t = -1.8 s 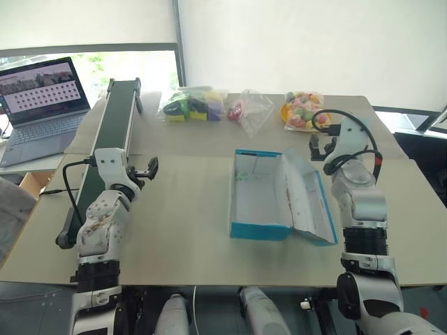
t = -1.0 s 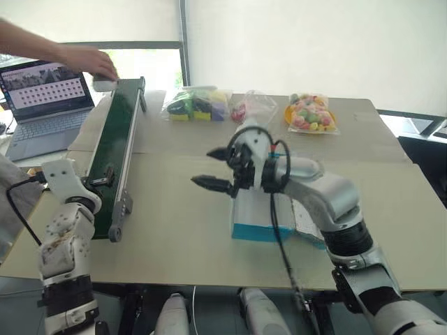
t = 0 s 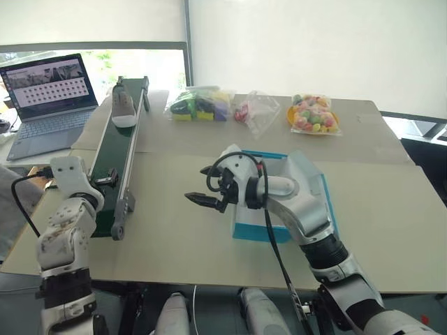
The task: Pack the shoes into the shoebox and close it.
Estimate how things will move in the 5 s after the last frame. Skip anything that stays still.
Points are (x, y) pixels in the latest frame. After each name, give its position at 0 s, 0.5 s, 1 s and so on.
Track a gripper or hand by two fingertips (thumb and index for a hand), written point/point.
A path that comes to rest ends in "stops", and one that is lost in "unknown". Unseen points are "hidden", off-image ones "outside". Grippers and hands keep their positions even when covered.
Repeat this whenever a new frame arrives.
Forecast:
grey shoe with white sole: (123, 107) (118, 129) (113, 151) (114, 156) (134, 110) (192, 126) (201, 127) (203, 128) (207, 120) (253, 114) (272, 162)
left gripper: (74, 167)/(114, 168) (82, 170)/(120, 172) (91, 173)/(127, 176) (101, 174)/(129, 178) (131, 140)/(158, 135) (182, 155)/(203, 156) (189, 156)/(210, 158) (190, 157)/(212, 160) (190, 156)/(216, 160) (195, 165)/(219, 179) (204, 178)/(224, 200)
right gripper: (184, 195)/(200, 171) (184, 192)/(200, 168) (183, 188)/(200, 165) (182, 185)/(200, 162) (195, 147)/(217, 142) (209, 97)/(220, 120) (198, 123)/(211, 133) (201, 128)/(211, 133) (209, 120)/(215, 124) (254, 114)/(259, 119) (273, 158)/(276, 163)

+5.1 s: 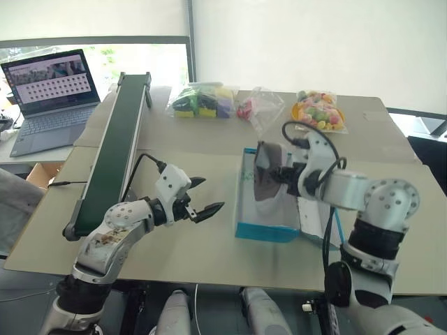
grey shoe with white sole: (270, 179) (279, 195) (271, 196) (271, 198) (276, 198) stops
grey shoe with white sole: hidden hidden hidden hidden (114, 73) (116, 87) (119, 105) (119, 124) (112, 149) (121, 157) (151, 147)
left gripper: (206, 179)/(225, 203) (209, 179)/(228, 203) (150, 159)/(182, 169) (94, 152)/(133, 152) (84, 164)/(124, 165) (85, 168)/(123, 170) (88, 171)/(126, 173) (88, 173)/(125, 175) (90, 174)/(122, 176) (107, 171)/(132, 172) (136, 161)/(159, 161)
right gripper: (270, 173)/(273, 177) (280, 192)/(283, 196) (253, 148)/(273, 145) (219, 141)/(245, 125) (205, 181)/(223, 157) (202, 189)/(220, 164) (203, 189)/(221, 165) (203, 189)/(222, 165) (204, 187)/(223, 164) (202, 176)/(220, 159) (194, 153)/(211, 150)

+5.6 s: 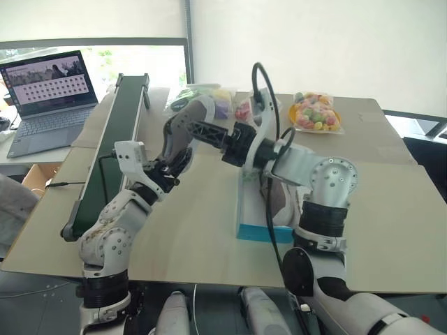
grey shoe with white sole: (186, 135) (192, 136) (202, 136) (219, 135) (249, 123) (278, 164) (269, 190) (265, 192) (256, 195) (256, 199) (257, 199)
left gripper: (171, 150)/(191, 148) (175, 151)/(195, 150) (184, 152)/(205, 152) (195, 154)/(216, 158) (191, 162)/(214, 172) (194, 168)/(218, 181) (199, 169)/(222, 183) stops
right gripper: (186, 126)/(201, 138) (204, 127)/(216, 136) (208, 127)/(217, 135) (210, 127)/(218, 132) (246, 117)/(251, 123) (275, 158)/(278, 163) (262, 181)/(266, 186) (259, 178)/(263, 182) (251, 167)/(255, 170) (250, 159)/(254, 160) (257, 151)/(261, 151)

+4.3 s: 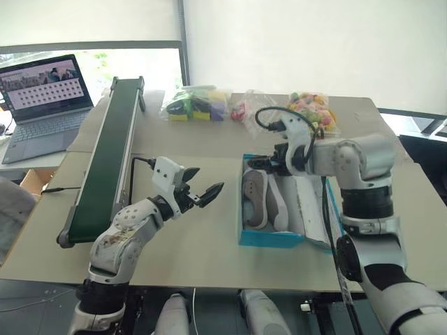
grey shoe with white sole: (276, 202) (278, 203) (279, 203) (283, 205) (285, 205) (289, 203) (292, 201) (294, 199) (298, 198) (299, 193) (299, 187)
grey shoe with white sole: (255, 198) (257, 199) (258, 200) (261, 201) (264, 201) (268, 200) (270, 198) (273, 198) (278, 198) (281, 195) (283, 191)
blue shoebox with hinged lid: (288, 202) (290, 202) (291, 202) (294, 204) (297, 204) (301, 201) (304, 198) (311, 194) (323, 188) (318, 185) (309, 182)
left gripper: (200, 168)/(224, 183) (201, 169)/(225, 183) (202, 170)/(225, 184) (205, 171)/(227, 188) (220, 180)/(236, 205) (231, 187)/(242, 214) stops
right gripper: (247, 162)/(251, 164) (254, 154)/(258, 155) (261, 146)/(265, 146) (275, 168)/(278, 166) (301, 260)/(304, 258) (307, 261)/(311, 259) (320, 249)/(324, 247) (334, 239)/(339, 237) (344, 218)/(351, 216) (333, 206)/(340, 205) (316, 196)/(322, 194)

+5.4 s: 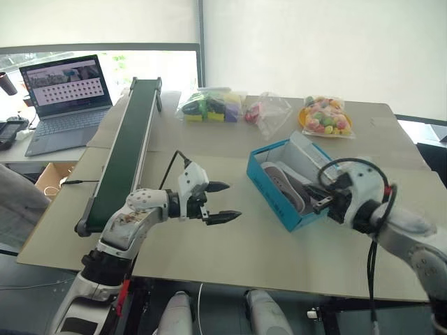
grey shoe with white sole: (299, 183) (303, 183) (303, 183) (298, 179) (293, 174) (289, 171) (291, 170) (294, 171) (298, 171) (303, 171) (301, 173)
grey shoe with white sole: (284, 188) (288, 189) (287, 189) (283, 181) (277, 172) (273, 166) (273, 166) (277, 167) (281, 166) stops
blue shoebox with hinged lid: (302, 181) (306, 182) (305, 182) (303, 178) (301, 173) (299, 170) (300, 170) (303, 171) (307, 171) (311, 171) (310, 173)
right gripper: (302, 187)/(308, 185) (310, 211)/(315, 196) (314, 222)/(313, 208) (305, 216)/(304, 203) (292, 208)/(292, 196) (276, 201)/(280, 188) (259, 191)/(272, 177) (282, 189)/(288, 183) (304, 186)/(308, 183) (323, 185)/(327, 182) (315, 212)/(318, 209)

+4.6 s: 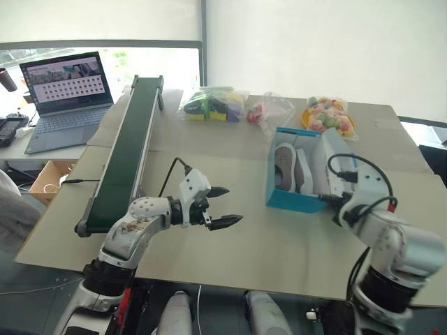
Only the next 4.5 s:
grey shoe with white sole: (303, 172) (301, 173) (300, 174) (295, 166) (289, 159) (288, 157) (290, 151) (292, 145) hidden hidden
grey shoe with white sole: (285, 168) (282, 169) (281, 169) (277, 162) (272, 157) (271, 156) (273, 151) (274, 146) hidden hidden
blue shoebox with hinged lid: (311, 172) (310, 173) (309, 173) (304, 165) (299, 159) (299, 156) (301, 150) (304, 143) (286, 138) (272, 141)
white VR controller: hidden hidden hidden (14, 264) (23, 271) (38, 266) (24, 211) (10, 157) hidden hidden
left gripper: (230, 191)/(244, 217) (230, 192)/(244, 218) (230, 192)/(243, 218) (229, 192)/(242, 218) (227, 192)/(241, 217) (226, 191)/(240, 217) (225, 191)/(239, 216) (224, 191)/(237, 216) (223, 191)/(237, 216) (220, 188)/(235, 211)
right gripper: (318, 198)/(321, 195) (314, 216)/(317, 212) (327, 218)/(331, 215) (330, 196)/(335, 194) (327, 181)/(332, 179) (332, 175)/(337, 174) (338, 160)/(344, 159) (344, 145)/(350, 145) (313, 133)/(320, 126) (266, 137)/(273, 128)
human hand: outside outside outside (36, 324)/(17, 301) (49, 328)/(29, 308) (75, 318)/(52, 300) (50, 264)/(35, 244) (26, 211)/(17, 189) outside outside

